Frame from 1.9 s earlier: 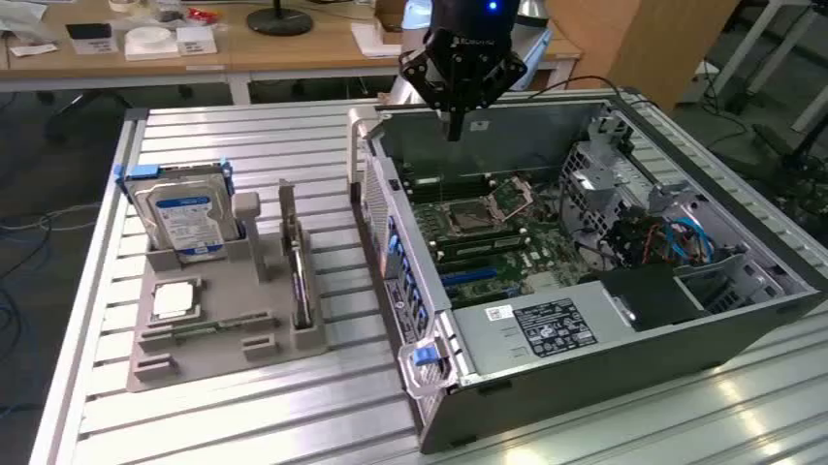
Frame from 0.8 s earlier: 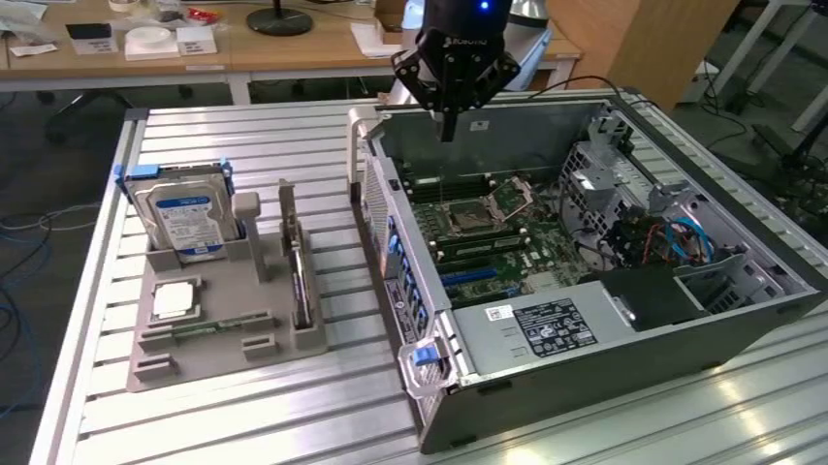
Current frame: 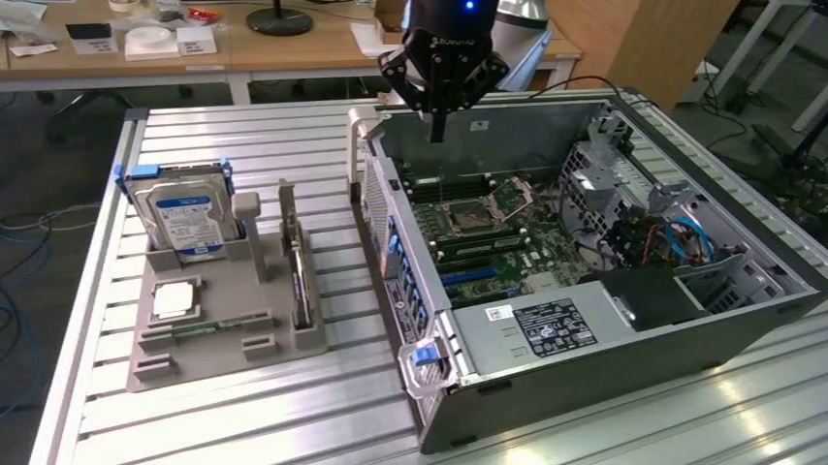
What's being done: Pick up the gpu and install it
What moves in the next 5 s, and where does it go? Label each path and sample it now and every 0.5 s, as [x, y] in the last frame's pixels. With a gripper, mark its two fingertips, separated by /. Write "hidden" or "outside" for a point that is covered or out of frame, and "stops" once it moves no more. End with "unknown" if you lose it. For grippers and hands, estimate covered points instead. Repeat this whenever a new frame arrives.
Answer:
gripper: [434, 136]/[434, 136] [428, 136]/[428, 136] [422, 137]/[421, 137] [415, 137]/[415, 137] [410, 138]/[410, 138] [405, 138]/[405, 138] [400, 139]/[399, 139] [395, 139]/[395, 139] [390, 139]/[389, 139] [382, 140]/[382, 140] [376, 140]/[375, 141]

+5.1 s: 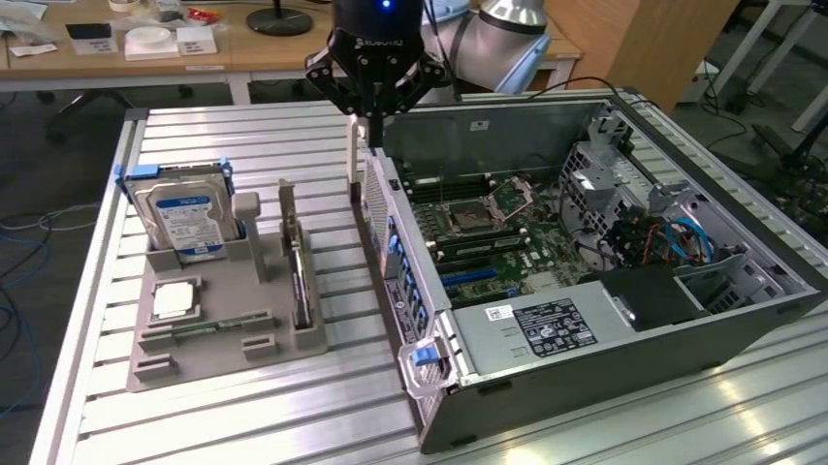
gripper: [374, 141]/[374, 141] [368, 141]/[367, 141] [361, 142]/[360, 142] [354, 142]/[353, 142] [347, 143]/[346, 143] [339, 144]/[339, 144] [333, 144]/[332, 144] [326, 145]/[325, 145] [319, 145]/[318, 145] [312, 146]/[311, 146] [305, 147]/[304, 147]

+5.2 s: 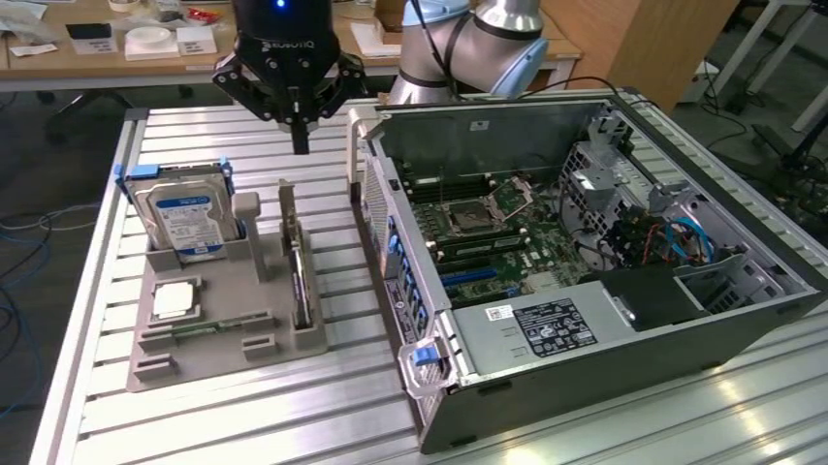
gripper: [302, 147]/[301, 147] [295, 148]/[295, 148] [287, 148]/[286, 148] [278, 149]/[277, 149] [271, 150]/[271, 150] [270, 150]/[270, 150] [270, 150]/[269, 150] [272, 150]/[267, 150] [281, 150]/[256, 151] [291, 148]/[245, 150] [297, 148]/[238, 151]

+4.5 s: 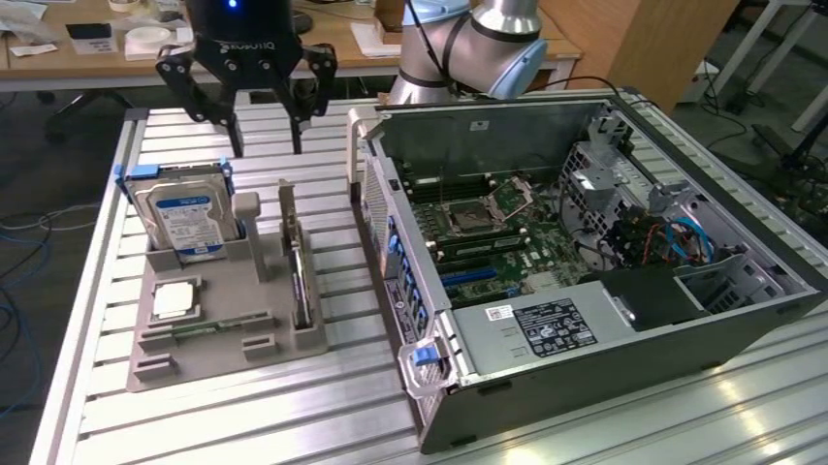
gripper: [291, 148]/[245, 150] [297, 148]/[238, 151] [298, 157]/[240, 161] [301, 164]/[243, 168] [304, 175]/[246, 180] [307, 187]/[249, 192] [310, 195]/[252, 201] [311, 202]/[254, 208] [314, 208]/[259, 214] [315, 214]/[261, 220] [316, 220]/[262, 227]

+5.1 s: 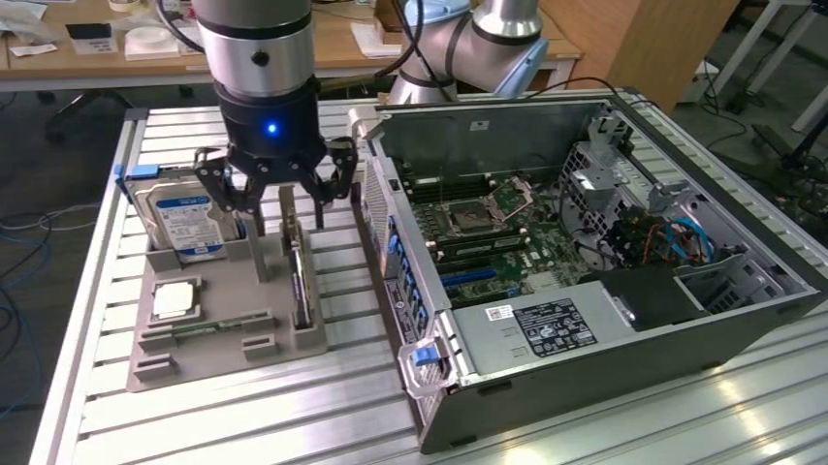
gripper: [316, 222]/[262, 228] [316, 227]/[263, 234] [316, 234]/[264, 240] [317, 239]/[265, 246] [317, 245]/[266, 251] [318, 250]/[267, 257] [318, 255]/[268, 262] [318, 260]/[269, 267] [318, 264]/[270, 271] [318, 266]/[271, 272] [318, 271]/[272, 277]

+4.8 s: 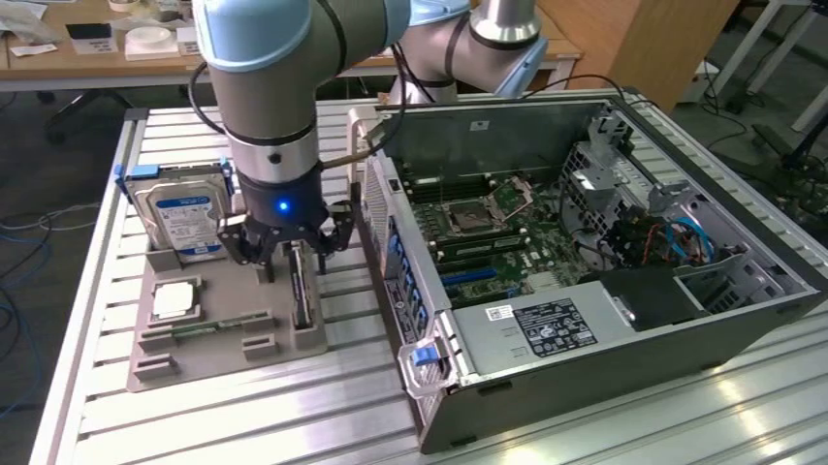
gripper: [318, 269]/[272, 275] [318, 274]/[272, 280] [319, 277]/[273, 284] [318, 277]/[273, 284] [313, 280]/[279, 284] [313, 280]/[279, 285] [310, 282]/[283, 286] stops

